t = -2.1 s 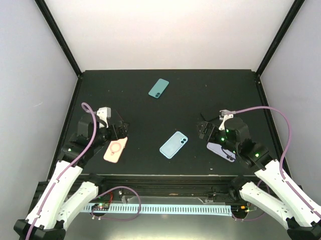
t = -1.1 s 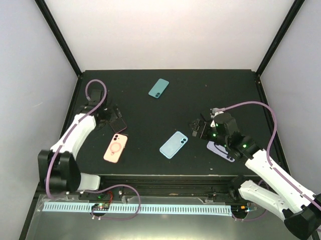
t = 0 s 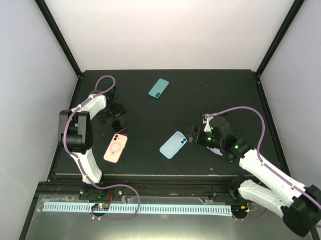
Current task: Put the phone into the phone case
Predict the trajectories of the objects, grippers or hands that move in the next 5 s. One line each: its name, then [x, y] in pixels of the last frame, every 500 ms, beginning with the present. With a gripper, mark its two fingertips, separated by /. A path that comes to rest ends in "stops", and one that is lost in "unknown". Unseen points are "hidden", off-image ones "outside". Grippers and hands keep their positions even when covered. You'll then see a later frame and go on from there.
pink-edged phone with black screen: [116, 121] [116, 121] [116, 121] [118, 121] [120, 121] [123, 122] [124, 123] [125, 124] [126, 125] [127, 125] [135, 130]
light blue phone case: [174, 145] [174, 145] [174, 145] [174, 145] [174, 145] [174, 145] [174, 145] [173, 145] [169, 141] [164, 138] [166, 146]
robot's left gripper: [106, 122]/[121, 114] [107, 124]/[122, 117] [109, 126]/[122, 119] [110, 126]/[121, 120] [113, 126]/[125, 120] [119, 126]/[130, 120] [120, 127]/[131, 120] [120, 128]/[131, 121] [120, 129]/[131, 122] [123, 130]/[133, 123] [131, 134]/[142, 128]
robot's right gripper: [183, 131]/[194, 134] [183, 132]/[194, 134] [183, 132]/[194, 135] [184, 133]/[196, 136] [177, 125]/[188, 121] [169, 135]/[173, 126] [169, 144]/[169, 135] [168, 143]/[168, 137] [165, 136]/[165, 136] [168, 132]/[168, 132] [171, 141]/[175, 141]

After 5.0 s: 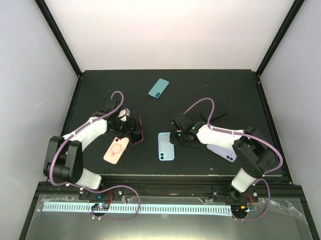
pink-edged phone with black screen: [135, 130] [145, 134] [150, 137] [152, 137] [158, 138] [166, 140] [166, 144] stops
robot's left gripper: [131, 134]/[142, 129] [140, 138]/[150, 134] [146, 139]/[156, 136] [148, 140]/[157, 137] [146, 136]/[158, 134] [145, 139]/[155, 137] [147, 144]/[157, 142] [152, 145]/[160, 143] [156, 145]/[163, 143] stops
robot's right gripper: [171, 140]/[175, 141] [160, 126]/[165, 128] [155, 126]/[159, 129] [156, 129]/[157, 130] [159, 130]/[160, 130] [169, 133]/[169, 133] [168, 136]/[169, 136] [167, 136]/[168, 137] [167, 137]/[168, 137] [167, 137]/[168, 137] [171, 137]/[175, 139]

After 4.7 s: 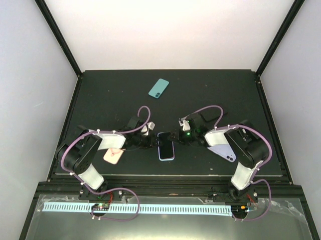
pink-edged phone with black screen: [166, 145] [167, 146] [167, 146] [165, 146] [161, 146] [159, 145] [159, 145] [159, 146] [159, 147] [159, 146] [161, 146]
light blue phone case: [166, 146] [168, 146] [167, 146] [165, 147] [162, 146] [160, 146] [160, 146] [160, 147] [160, 148] [160, 147] [162, 146]
robot's left gripper: [158, 145]/[162, 144] [157, 145]/[162, 144] [159, 146]/[163, 145] [158, 148]/[161, 147] [154, 148]/[158, 148] [153, 148]/[157, 148] [152, 149]/[157, 148] [151, 150]/[157, 149] [151, 150]/[157, 149] [151, 149]/[157, 149] [148, 150]/[155, 149]
robot's right gripper: [168, 138]/[170, 139] [171, 137]/[177, 139] [171, 141]/[177, 144] [168, 140]/[172, 144] [164, 138]/[167, 142] [163, 138]/[165, 141] [161, 140]/[163, 143] [162, 145]/[163, 146] [161, 145]/[163, 146] [161, 145]/[164, 146] [165, 144]/[166, 145]

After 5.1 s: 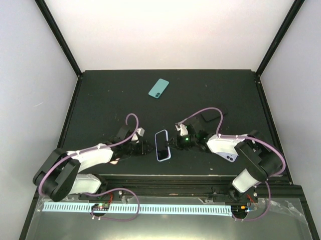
pink-edged phone with black screen: [162, 145] [160, 142] [157, 138] [157, 140] [158, 140] [158, 138] [158, 137] [156, 141] [155, 147] stops
light blue phone case: [162, 145] [160, 142] [157, 138] [157, 140] [158, 140] [158, 138] [158, 137] [156, 141] [155, 147] stops
robot's left gripper: [147, 150]/[154, 148] [150, 142]/[155, 142] [154, 141]/[154, 141] [154, 140]/[154, 140] [154, 139]/[154, 139] [154, 137]/[154, 137] [154, 137]/[155, 137] [152, 140]/[152, 141] [152, 147]/[152, 147] stops
robot's right gripper: [166, 144]/[166, 144] [164, 136]/[164, 136] [163, 138]/[163, 138] [164, 140]/[164, 140] [163, 146]/[164, 146] [164, 147]/[165, 147] [165, 147]/[166, 148] [167, 138]/[171, 137] [162, 137]/[167, 136] stops

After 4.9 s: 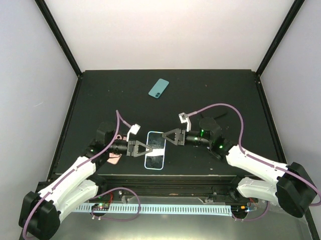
pink-edged phone with black screen: [155, 151] [155, 139] [153, 135] [155, 134] [161, 132] [165, 129] [167, 128] [169, 128] stops
light blue phone case: [155, 151] [155, 139] [153, 135] [155, 134] [161, 132] [165, 130] [167, 129] [169, 128] stops
robot's left gripper: [152, 149]/[152, 149] [151, 139]/[152, 139] [149, 134]/[150, 133] [144, 135]/[149, 133] [129, 140]/[140, 133] [112, 147]/[124, 135] [98, 145]/[110, 131] [102, 148]/[113, 135] [107, 142]/[117, 130] [111, 141]/[121, 129] [111, 147]/[120, 134]
robot's right gripper: [162, 135]/[164, 135] [160, 143]/[163, 144] [158, 146]/[159, 146] [159, 146]/[160, 146] [162, 141]/[163, 141] [168, 139]/[169, 139] [167, 135]/[171, 138] [168, 127]/[179, 134] [181, 113]/[195, 121] [200, 111]/[213, 122] [203, 111]/[215, 123]

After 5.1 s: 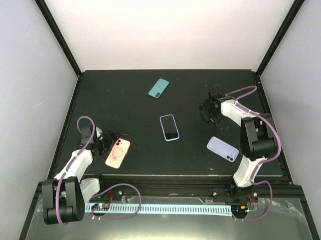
salmon pink phone case: [118, 154] [120, 156] [123, 158] [124, 159] [125, 159] [125, 159] [126, 159] [128, 159] [128, 159] [132, 157] [151, 148]
black phone: [214, 113] [214, 113] [214, 113] [214, 113] [214, 112] [214, 112] [215, 113] [215, 114] [213, 115] [209, 117] [201, 124]
robot's left gripper: [111, 149]/[120, 136] [113, 153]/[122, 140] [115, 157]/[125, 143] [116, 157]/[126, 144] [116, 159]/[127, 147] [114, 162]/[128, 152] [117, 163]/[132, 154] [118, 160]/[136, 155] [118, 156]/[135, 155] [124, 154]/[139, 154] [149, 145]/[161, 143]
robot's right gripper: [203, 110]/[215, 122] [205, 106]/[216, 118] [207, 106]/[218, 118] [209, 108]/[219, 120] [210, 108]/[218, 118] [210, 109]/[218, 118] [212, 111]/[220, 119] [210, 113]/[220, 119] [207, 114]/[218, 119] [204, 116]/[215, 120] [197, 119]/[208, 123]

